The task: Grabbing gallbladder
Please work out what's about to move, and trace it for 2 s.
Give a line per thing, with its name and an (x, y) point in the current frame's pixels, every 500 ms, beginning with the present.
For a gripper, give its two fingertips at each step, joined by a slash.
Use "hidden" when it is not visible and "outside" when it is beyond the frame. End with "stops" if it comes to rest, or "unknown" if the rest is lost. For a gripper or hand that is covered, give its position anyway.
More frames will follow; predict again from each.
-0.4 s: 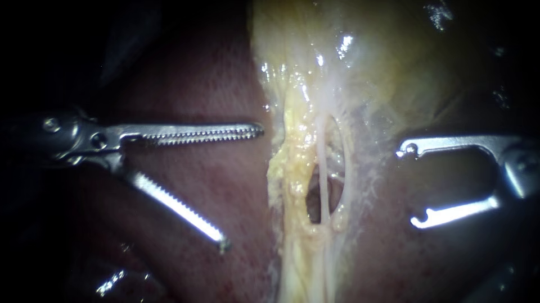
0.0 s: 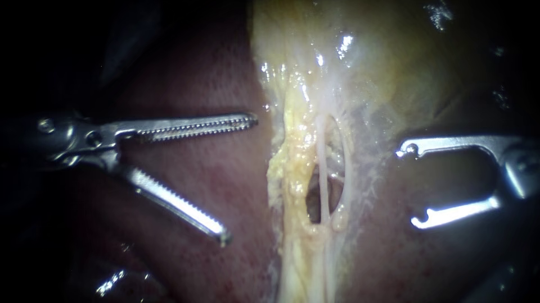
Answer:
left gripper: (256, 120)/(227, 241) (278, 123)/(272, 216) (284, 128)/(279, 193) (290, 134)/(286, 171) (294, 138)/(292, 152)

